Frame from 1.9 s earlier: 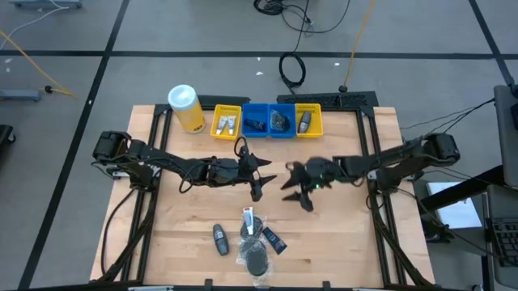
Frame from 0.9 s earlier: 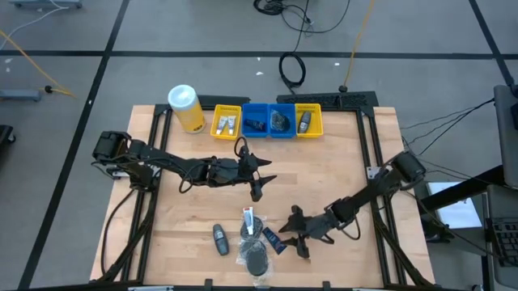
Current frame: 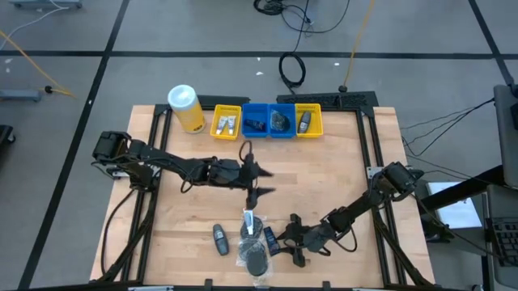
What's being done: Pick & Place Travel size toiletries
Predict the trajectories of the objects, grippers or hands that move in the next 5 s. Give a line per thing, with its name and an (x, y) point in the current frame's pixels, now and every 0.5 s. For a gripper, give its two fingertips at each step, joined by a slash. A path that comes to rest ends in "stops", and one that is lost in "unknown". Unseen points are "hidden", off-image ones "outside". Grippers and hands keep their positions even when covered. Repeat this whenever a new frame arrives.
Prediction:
dark blue tube: (271, 241) (271, 241) (270, 241) (267, 240) (266, 236) (266, 233) (265, 229) (269, 212) (269, 189) (266, 165) (264, 142)
robot's left gripper: (274, 176)/(276, 189) (269, 195)/(267, 209) (258, 219)/(254, 233) (259, 221)/(253, 235) (258, 219)/(254, 232) (256, 218)/(252, 231) (256, 218)/(252, 231) (258, 211)/(256, 225) (258, 191)/(260, 205) (259, 186)/(260, 200) (260, 180)/(263, 194)
robot's right gripper: (278, 248)/(278, 238) (278, 243)/(279, 232) (277, 239)/(278, 229) (273, 239)/(275, 230) (269, 233)/(273, 225) (267, 228)/(271, 221) (269, 225)/(269, 224) (273, 208)/(273, 208) (270, 189)/(270, 189) (269, 165)/(269, 165) (266, 139)/(266, 139)

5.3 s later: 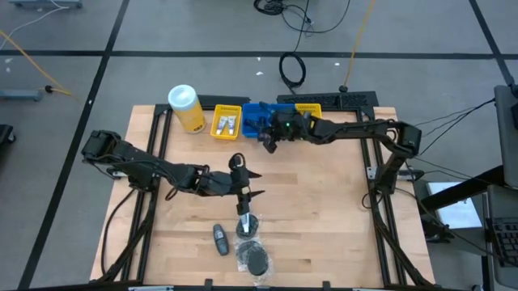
robot's left gripper: (262, 176)/(265, 190) (263, 175)/(266, 190) (263, 174)/(266, 188) (263, 174)/(266, 188) (263, 174)/(266, 189) (263, 174)/(266, 189) (263, 174)/(266, 189) (262, 176)/(265, 190) (250, 205)/(248, 219) (245, 207)/(240, 220) (244, 205)/(239, 217)
robot's right gripper: (263, 129)/(263, 129) (262, 117)/(262, 117) (261, 115)/(261, 115) (261, 114)/(261, 114) (261, 115)/(262, 115) (260, 117)/(263, 113) (254, 126)/(257, 122) (246, 152)/(247, 148) (249, 174)/(250, 169) (249, 187)/(249, 182) (249, 188)/(249, 182)

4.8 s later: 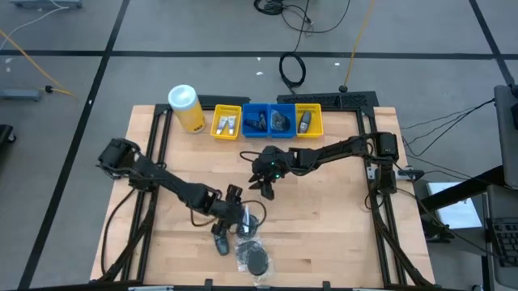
white toothpaste tube: (245, 221) (247, 220) (252, 219) (257, 218) (257, 219) (257, 219) (260, 220) (262, 220) (265, 221) (263, 220) (258, 216)
robot's left gripper: (243, 208)/(238, 220) (249, 208)/(242, 219) (251, 213)/(249, 217) (252, 213)/(252, 214) (255, 219)/(255, 222) (255, 211)/(257, 223) (255, 211)/(259, 222) (256, 214)/(260, 226) (256, 214)/(261, 226) (258, 218)/(259, 222) (247, 207)/(247, 208)

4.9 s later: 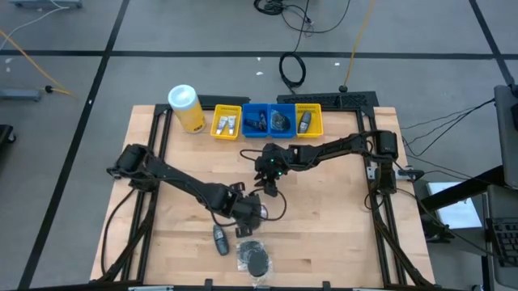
white toothpaste tube: (258, 216) hidden hidden hidden hidden (229, 118) (228, 120) (228, 121) hidden (228, 121) (228, 121)
robot's left gripper: (251, 211)/(252, 211) (238, 195)/(238, 196) (231, 166)/(231, 167) (226, 139)/(227, 140) (227, 117)/(228, 117) (226, 113)/(227, 114) (225, 113)/(228, 115) (229, 117)/(234, 122) (227, 139)/(230, 145) (231, 167)/(233, 174) (231, 180)/(232, 187)
robot's right gripper: (254, 185)/(254, 179) (254, 182)/(254, 177) (254, 183)/(254, 177) (254, 183)/(254, 177) (254, 183)/(254, 177) (254, 183)/(254, 177) (254, 183)/(254, 177) (254, 183)/(254, 177) (254, 183)/(254, 177) (254, 187)/(254, 182) (264, 212)/(262, 206)

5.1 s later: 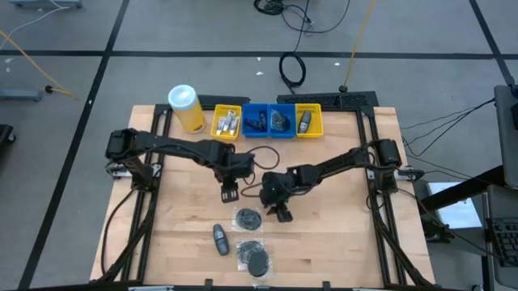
robot's left gripper: (231, 181)/(232, 189) (235, 184)/(236, 192) (236, 186)/(236, 194) (236, 188)/(237, 197) (233, 197)/(234, 205) (234, 220)/(235, 228) (229, 219)/(231, 227) (230, 217)/(231, 225) (235, 217)/(236, 224) stops

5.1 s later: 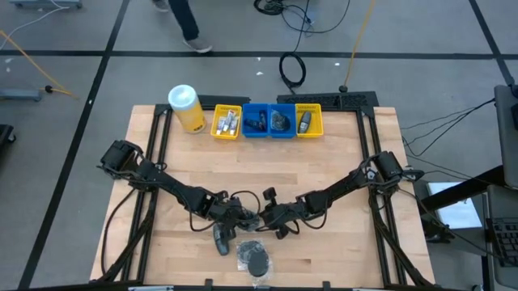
black disc in clear wrapper: (248, 221) (248, 218) (256, 193) (264, 153) (276, 123) (281, 113) (281, 115) (278, 117) stops
robot's left gripper: (236, 217)/(238, 225) (239, 211)/(241, 219) (238, 192)/(241, 200) (243, 183)/(246, 192) (246, 183)/(249, 191) (246, 182)/(249, 191) (246, 182)/(249, 190) (246, 182)/(249, 190) (246, 182)/(249, 190) (246, 185)/(249, 194) (226, 221)/(223, 230)
robot's right gripper: (258, 215)/(258, 215) (259, 212)/(259, 212) (264, 187)/(264, 187) (271, 149)/(271, 149) (284, 119)/(284, 119) (289, 107)/(289, 107) (292, 110)/(292, 110) (291, 116)/(292, 115) (289, 118)/(294, 113) (273, 146)/(275, 140) (268, 174)/(269, 166)

